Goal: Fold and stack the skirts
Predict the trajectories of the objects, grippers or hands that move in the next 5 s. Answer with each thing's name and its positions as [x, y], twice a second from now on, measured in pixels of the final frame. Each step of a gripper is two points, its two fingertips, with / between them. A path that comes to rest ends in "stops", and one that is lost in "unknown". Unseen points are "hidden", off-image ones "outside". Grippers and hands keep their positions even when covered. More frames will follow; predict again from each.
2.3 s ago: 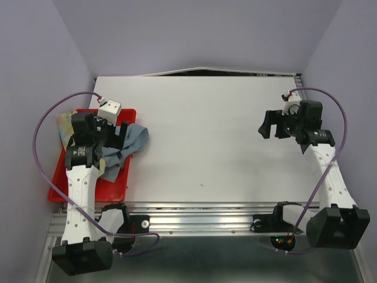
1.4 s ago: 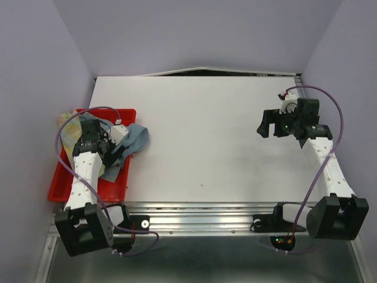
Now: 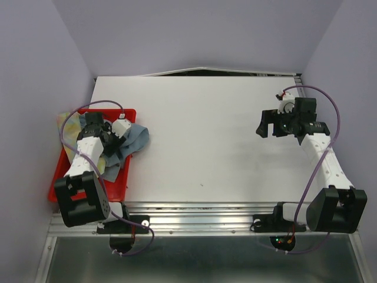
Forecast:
blue denim skirt: [114, 144] [115, 138] [156, 118] [184, 116] [163, 79] [183, 103] [221, 155] [221, 155] [221, 155] [224, 153] [225, 148]
robot's left gripper: [103, 143]/[112, 151] [96, 105]/[96, 105] [128, 47]/[128, 47] [187, 100]/[187, 100] [151, 30]/[151, 30] [216, 93]/[216, 93] [219, 102]/[227, 119] [206, 174]/[200, 186] [212, 187]/[204, 194] [211, 186]/[211, 186] [202, 128]/[202, 128]
robot's right gripper: [256, 131]/[274, 128] [257, 129]/[274, 126] [260, 116]/[279, 113] [272, 107]/[291, 108] [268, 102]/[285, 104] [274, 102]/[291, 104] [274, 117]/[291, 112] [272, 140]/[283, 129] [264, 143]/[274, 138] [258, 140]/[264, 139] [259, 129]/[270, 125]

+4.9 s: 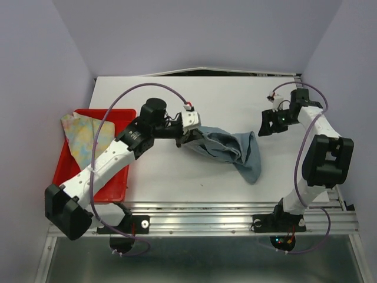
blue denim skirt: [229, 149] [216, 146] [213, 141] [213, 141] [213, 141] [213, 141] [210, 127] [208, 105] [207, 131] [203, 152] [202, 152]
robot's left gripper: [204, 136]/[204, 136] [187, 119]/[187, 119] [187, 113]/[187, 113] [187, 114]/[187, 114] [187, 115]/[187, 115] [184, 115]/[184, 115] [182, 116]/[182, 116] [158, 73]/[158, 73] [156, 108]/[156, 108] [170, 98]/[172, 99] [158, 90]/[172, 93]
robot's right gripper: [258, 135]/[268, 132] [253, 126]/[263, 119] [237, 143]/[240, 130] [232, 160]/[230, 147] [229, 155]/[227, 143] [230, 161]/[227, 152] [226, 142]/[226, 142] [244, 82]/[244, 82] [263, 100]/[263, 100] [239, 113]/[246, 110] [245, 96]/[256, 89]

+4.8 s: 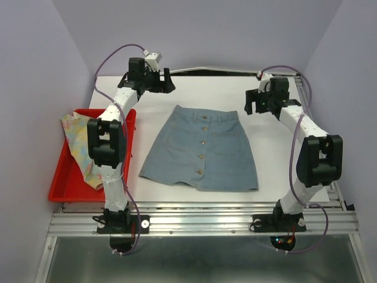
blue denim skirt: [202, 152] [202, 152] [202, 152] [202, 152] [202, 152] [202, 152] [202, 152] [202, 152] [202, 152] [203, 150] [206, 143]
robot's left gripper: [161, 86]/[175, 88] [162, 114]/[175, 117] [164, 121]/[176, 123] [160, 125]/[174, 127] [164, 125]/[178, 128] [166, 101]/[180, 105] [171, 103]/[181, 106] [172, 109]/[180, 111] [174, 107]/[181, 109] [178, 109]/[178, 109] [179, 92]/[180, 92]
robot's right gripper: [244, 109]/[259, 105] [232, 98]/[239, 90] [227, 113]/[230, 108] [231, 112]/[231, 112] [231, 107]/[236, 98] [235, 113]/[243, 106] [234, 115]/[241, 110] [232, 115]/[238, 111] [233, 116]/[237, 114] [235, 115]/[235, 115] [243, 107]/[243, 107]

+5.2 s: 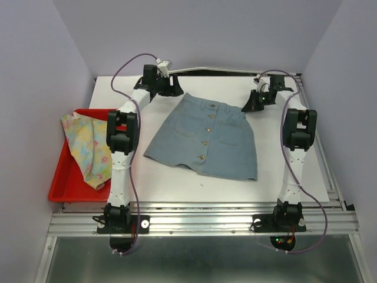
blue denim skirt: [207, 140] [214, 144] [216, 145] [210, 139] [204, 138] [204, 141] [204, 146] [205, 152] stops
robot's left gripper: [172, 91]/[183, 92] [165, 103]/[178, 107] [176, 130]/[183, 132] [169, 103]/[178, 107] [171, 100]/[182, 110] [180, 127]/[188, 135] [181, 128]/[187, 135] [179, 151]/[183, 157] [169, 83]/[181, 95] [174, 95]/[182, 99] [175, 96]/[182, 99]
robot's right gripper: [244, 112]/[244, 112] [262, 130]/[262, 130] [271, 138]/[271, 138] [257, 144]/[263, 143] [254, 123]/[260, 122] [244, 142]/[246, 141] [245, 158]/[247, 156] [246, 170]/[247, 166] [238, 126]/[249, 115] [243, 115]/[252, 111] [242, 120]/[248, 117]

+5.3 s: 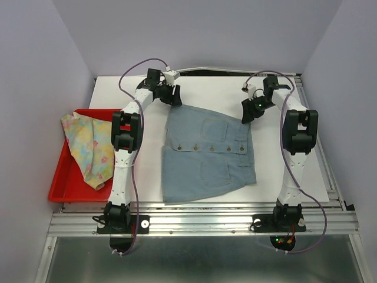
blue denim skirt: [206, 154] [206, 154] [206, 149] [208, 149] [209, 155] [209, 149] [209, 144] [209, 147] stops
robot's left gripper: [174, 101]/[182, 104] [178, 104]/[179, 104] [175, 97]/[176, 97] [169, 95]/[170, 95] [172, 153]/[173, 153] [178, 144]/[178, 145] [173, 120]/[173, 121] [176, 155]/[176, 156] [177, 164]/[178, 165] [175, 160]/[176, 161] [172, 147]/[179, 163]
robot's right gripper: [242, 123]/[247, 120] [244, 121]/[245, 120] [244, 113]/[244, 113] [250, 108]/[250, 108] [249, 147]/[249, 147] [249, 146]/[249, 146] [248, 129]/[248, 129] [250, 147]/[250, 147] [250, 153]/[250, 153] [250, 149]/[250, 149] [246, 149]/[252, 135]

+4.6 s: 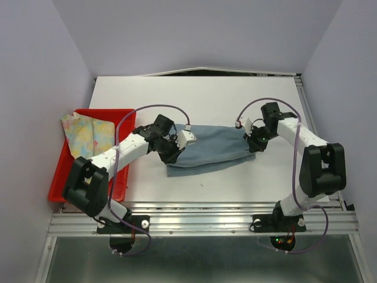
blue denim skirt: [209, 149] [209, 149] [209, 149] [209, 148] [217, 147] [219, 146] [214, 143] [210, 143] [209, 143] [205, 138] [198, 134]
robot's left gripper: [175, 161]/[175, 162] [172, 140]/[181, 156] [185, 123]/[188, 124] [177, 123]/[179, 123] [168, 105]/[175, 107] [188, 147]/[193, 152] [181, 140]/[185, 143] [178, 103]/[186, 108] [196, 140]/[200, 143] [187, 145]/[189, 145] [172, 125]/[181, 133]
robot's right gripper: [250, 151]/[250, 151] [244, 140]/[251, 127] [232, 127]/[236, 125] [232, 139]/[237, 136] [240, 129]/[251, 124] [251, 129]/[256, 124] [253, 146]/[256, 143] [234, 147]/[241, 145] [222, 137]/[224, 137] [230, 144]/[232, 143] [221, 144]/[224, 143]

